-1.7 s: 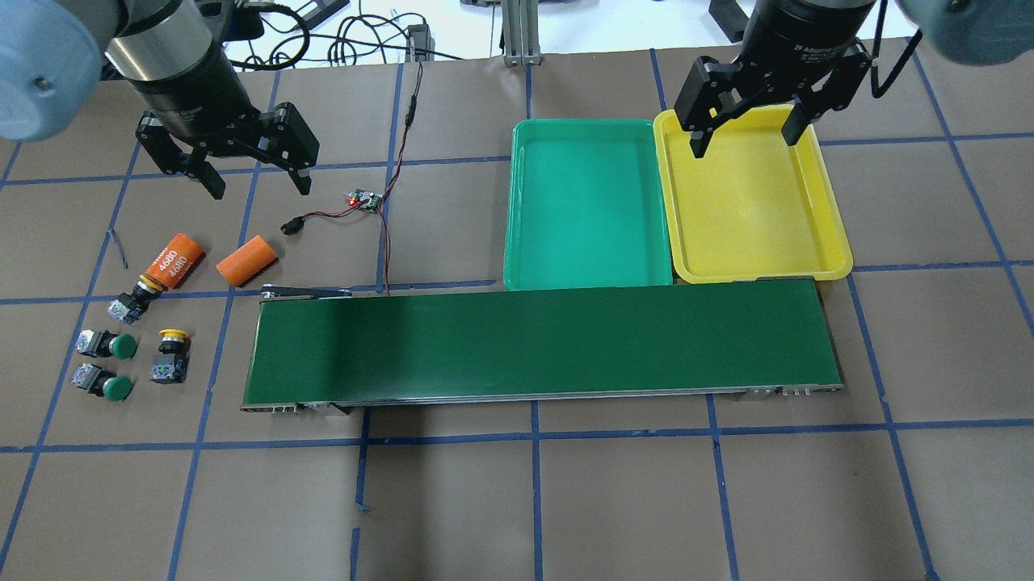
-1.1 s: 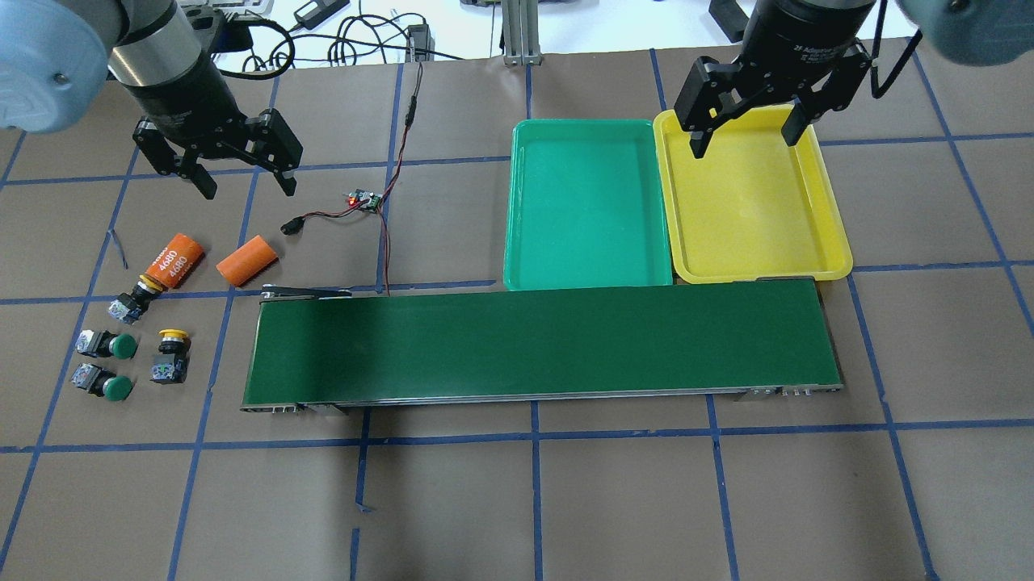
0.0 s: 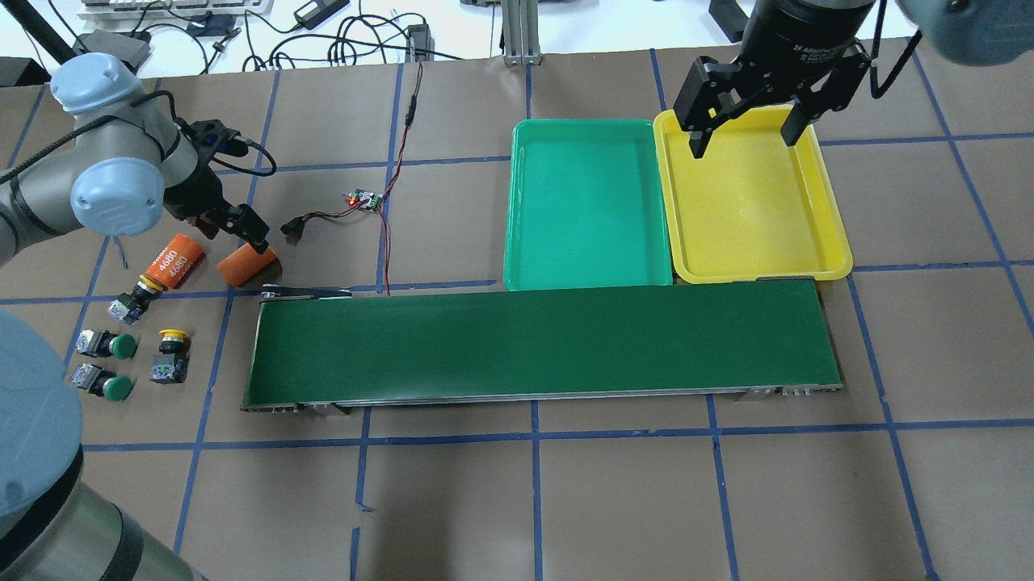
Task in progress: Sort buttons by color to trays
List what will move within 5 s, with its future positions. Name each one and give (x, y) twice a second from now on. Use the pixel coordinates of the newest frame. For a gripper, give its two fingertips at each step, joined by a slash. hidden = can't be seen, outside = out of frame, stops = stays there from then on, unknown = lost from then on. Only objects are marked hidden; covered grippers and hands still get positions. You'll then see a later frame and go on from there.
plain orange cylinder: (247, 260) (247, 260) (247, 260) (259, 254) (276, 247) (317, 316) (330, 335) (347, 347) (358, 345) (369, 344) (384, 343)
robot's left gripper: (216, 236)/(262, 249) (228, 251)/(269, 268) (233, 253)/(264, 271) (231, 241)/(250, 256) (270, 245)/(286, 266) (315, 308)/(322, 336) (322, 312)/(327, 349) (259, 254)/(274, 307) (175, 212)/(197, 257) (148, 218)/(171, 255) (159, 236)/(187, 267)

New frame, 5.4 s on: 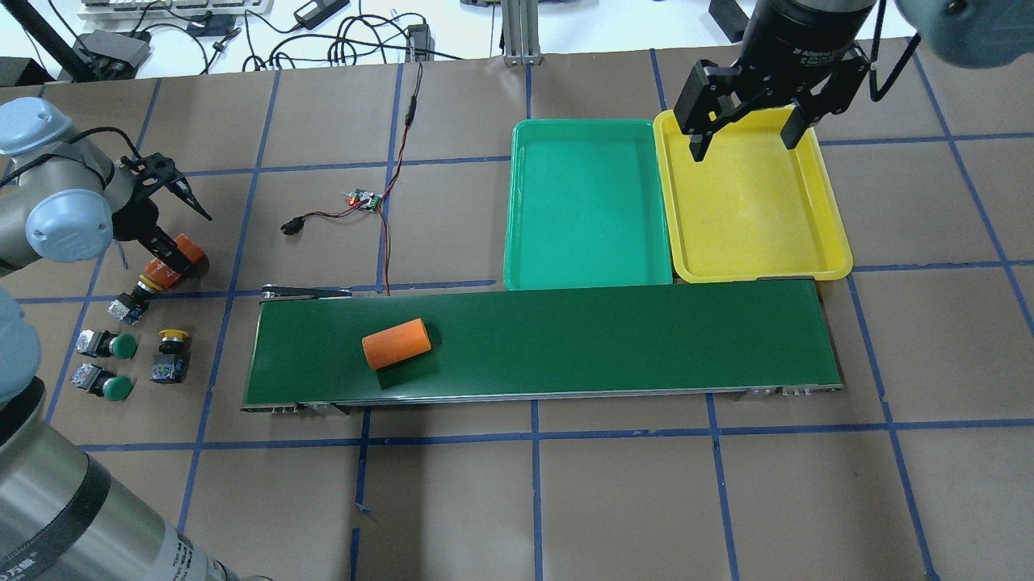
plain orange cylinder: (396, 342) (409, 342) (419, 342) (428, 341) (438, 341) (451, 341) (464, 341) (473, 340) (485, 339) (495, 339) (507, 339)
orange cylinder marked 4680: (173, 260) (193, 241) (235, 268) (282, 302) (328, 336) (341, 337) (354, 337) (364, 337) (375, 336) (385, 336) (396, 336)
yellow push button: (170, 355) (170, 355) hidden hidden hidden hidden (170, 355) (170, 355) (170, 355) (165, 349) (224, 325)
robot's left gripper: (172, 253)/(191, 272) (191, 236)/(206, 254) (266, 271)/(277, 297) (321, 316)/(325, 348) (311, 286)/(321, 343) (182, 268)/(216, 312) (138, 325)/(184, 344) (149, 343)/(197, 352) (159, 353)/(198, 359) (161, 343)/(185, 347) (218, 314)/(245, 317)
robot's right gripper: (698, 156)/(782, 146) (700, 171)/(783, 161) (708, 181)/(792, 171) (725, 224)/(809, 216) (734, 289)/(820, 282) (738, 353)/(824, 345) (737, 429)/(822, 422) (732, 500)/(816, 492) (728, 484)/(810, 476) stops

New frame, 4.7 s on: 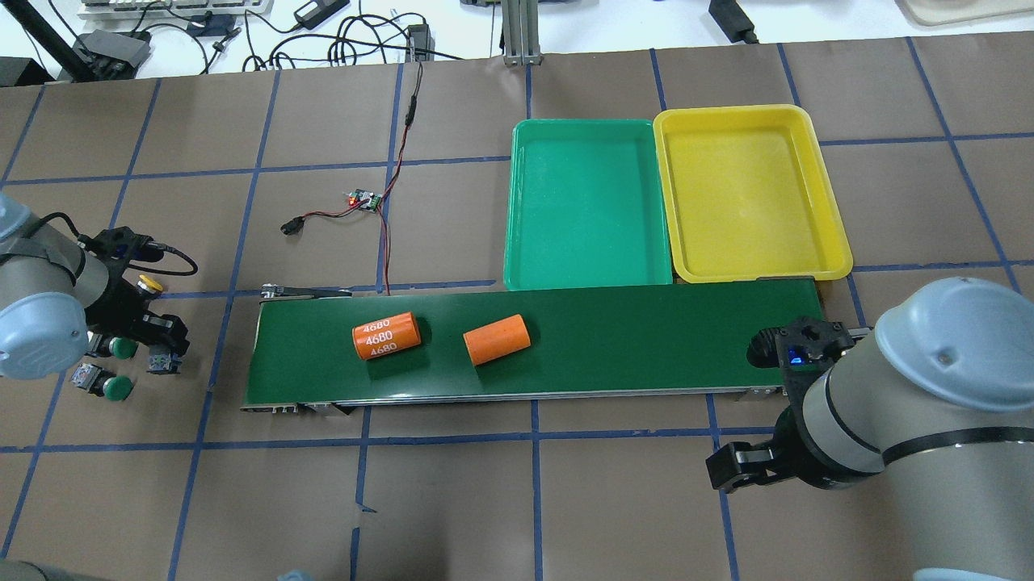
plain orange cylinder: (496, 339) (514, 339) (528, 337) (538, 337) (548, 336) (558, 336) (571, 336) (585, 336) (598, 336) (608, 335) (619, 334)
orange cylinder marked 4680: (386, 336) (403, 335) (417, 334) (426, 334) (436, 334) (446, 334) (460, 333) (473, 333) (486, 332) (496, 332) (506, 331)
yellow push button: (165, 349) (266, 314) (351, 321) (360, 321) (370, 321) (380, 321) (393, 321) (406, 320) (418, 320) (428, 320) (437, 320)
yellow push button: (134, 300) hidden hidden hidden hidden (134, 300) (134, 300) (134, 300) (151, 300) (208, 300) (266, 300)
robot's left gripper: (171, 331)/(196, 335) (266, 307)/(293, 310) (335, 320)/(365, 320) (294, 311)/(354, 310) (189, 282)/(249, 285) (106, 267)/(157, 279) (104, 273)/(147, 290) (118, 298)/(156, 315) (121, 305)/(139, 313) (162, 284)/(184, 288) (270, 308)/(297, 309)
robot's right gripper: (724, 482)/(806, 474) (727, 478)/(809, 469) (727, 476)/(810, 468) (727, 473)/(810, 465) (727, 461)/(808, 448) (725, 447)/(805, 434) (719, 401)/(800, 388) (709, 380)/(786, 368) (705, 373)/(779, 361) (693, 379)/(763, 371) (689, 373)/(759, 366)

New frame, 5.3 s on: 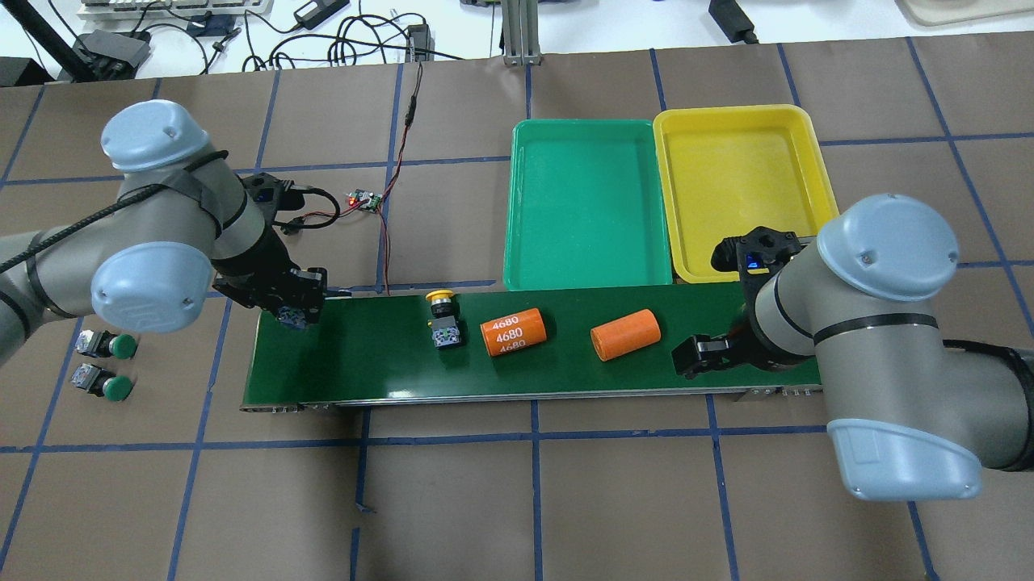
plain orange cylinder: (625, 334) (637, 331) (649, 328) (660, 325) (666, 326) (681, 325) (695, 323) (708, 323) (719, 323) (729, 323) hidden
orange cylinder marked 4680: (512, 331) (527, 331) (541, 331) (552, 331) (556, 331) (571, 330) (587, 329) (599, 328) (611, 328) (624, 327) (635, 326)
yellow push button: (443, 320) (456, 319) (470, 318) (482, 318) (486, 318) (501, 317) (516, 316) (528, 316) (540, 316) (553, 315) (564, 315)
yellow push button: (299, 300) (335, 312) (372, 323) (384, 321) (388, 321) (403, 320) (417, 320) (429, 320) (441, 319) (454, 318) (464, 318)
green push button: (107, 344) (107, 344) (107, 344) (107, 344) (107, 344) (107, 344) (108, 344) (108, 344) (111, 333) (127, 313) (205, 301)
robot's left gripper: (313, 326)/(341, 325) (336, 332)/(373, 328) (241, 306)/(305, 296) (127, 305)/(187, 301) (58, 338)/(112, 337) (59, 344)/(107, 346) (67, 348)/(113, 350) (75, 352)/(120, 351) (84, 351)/(125, 351) (102, 323)/(143, 323) (198, 312)/(250, 304)

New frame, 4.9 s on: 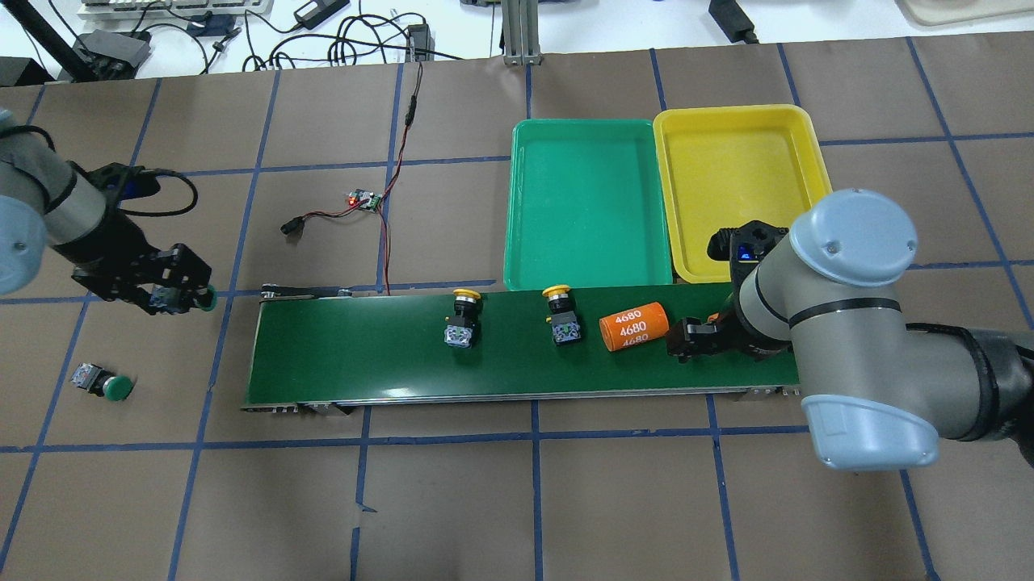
orange cylinder marked 4680: (633, 326) (640, 326) (656, 325) (672, 324) (685, 324) (695, 324) (710, 323) (723, 323) (735, 323) (752, 323) (764, 323)
yellow push button: (562, 315) (569, 315) (585, 314) (600, 313) (612, 313) (623, 313) (638, 312) (651, 311) (663, 311) (679, 310) (690, 310)
yellow push button: (462, 318) (469, 318) (485, 317) (500, 316) (512, 316) (522, 316) (537, 315) (551, 315) (564, 315) (580, 314) (591, 313)
green push button: (183, 299) (260, 308) (320, 329) (359, 341) (372, 341) (383, 340) (398, 339) (412, 339) (424, 338) (439, 337) (451, 337)
robot's left gripper: (159, 311)/(208, 304) (277, 334)/(330, 327) (311, 338)/(364, 333) (276, 317)/(339, 308) (171, 316)/(231, 308) (89, 351)/(138, 355) (73, 361)/(113, 376) (67, 358)/(104, 380) (76, 365)/(112, 385) (85, 373)/(121, 390) (85, 375)/(117, 387)
robot's right gripper: (683, 355)/(751, 354) (683, 355)/(751, 354) (683, 354)/(751, 354) (682, 349)/(750, 348) (682, 347)/(749, 346) (681, 348)/(749, 347) (682, 348)/(749, 347) (681, 348)/(749, 347) (681, 348)/(749, 347) (681, 346)/(748, 345) (678, 336)/(744, 334)

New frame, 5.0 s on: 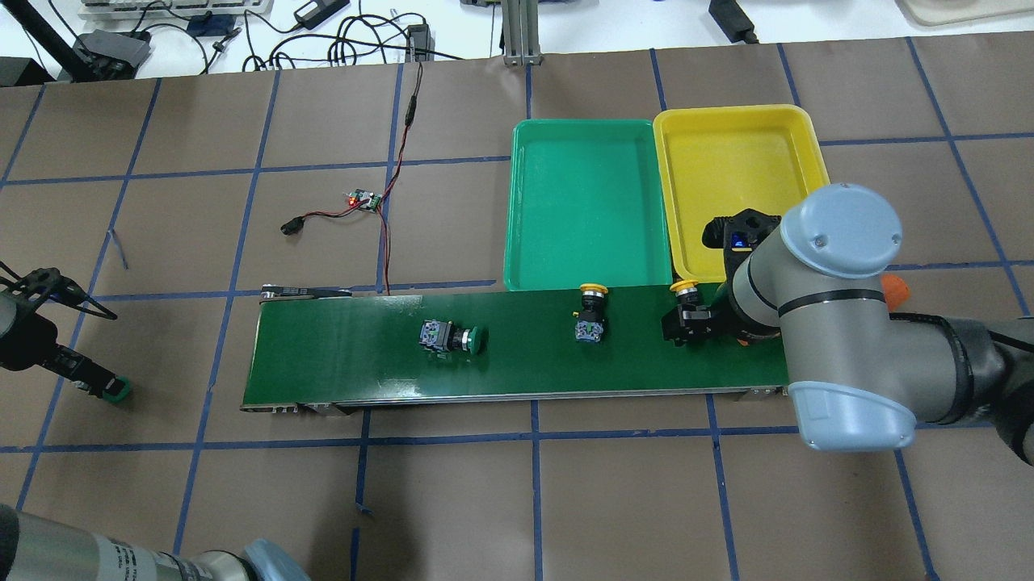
orange cylinder marked 4680: (764, 323) (783, 321) (793, 321) hidden (843, 318) (870, 334) (891, 359) (892, 370) stops
yellow push button: (690, 310) (706, 308) (717, 307) (722, 293) (725, 222) (722, 207) (721, 228) (721, 228) hidden hidden hidden
yellow push button: (591, 313) (609, 313) (622, 313) (635, 311) (649, 310) (664, 310) (678, 310) (692, 309) (705, 308) (717, 303) (723, 269)
green push button: (451, 337) (469, 336) (482, 336) (495, 336) (508, 334) (523, 334) (537, 334) (552, 332) (564, 332) (577, 332) (588, 332)
green push button: (102, 382) (137, 342) (257, 320) (338, 337) (353, 335) (368, 334) (382, 334) (396, 333) (408, 332) (420, 332) (431, 332)
robot's left gripper: (85, 375)/(117, 387) (115, 341)/(157, 342) (251, 322)/(301, 314) (318, 344)/(369, 337) (316, 330)/(377, 323) (291, 280)/(357, 275) (241, 230)/(318, 227) (230, 212)/(311, 208) (240, 212)/(323, 206) (222, 198)/(308, 194) (212, 195)/(298, 187)
robot's right gripper: (678, 336)/(744, 334) (679, 335)/(743, 332) (686, 339)/(737, 332) (709, 330)/(736, 326) (712, 252)/(738, 248) (701, 228)/(742, 221) (692, 241)/(754, 232) (691, 293)/(756, 288) (688, 322)/(752, 318) (689, 325)/(749, 321) (708, 316)/(735, 314)

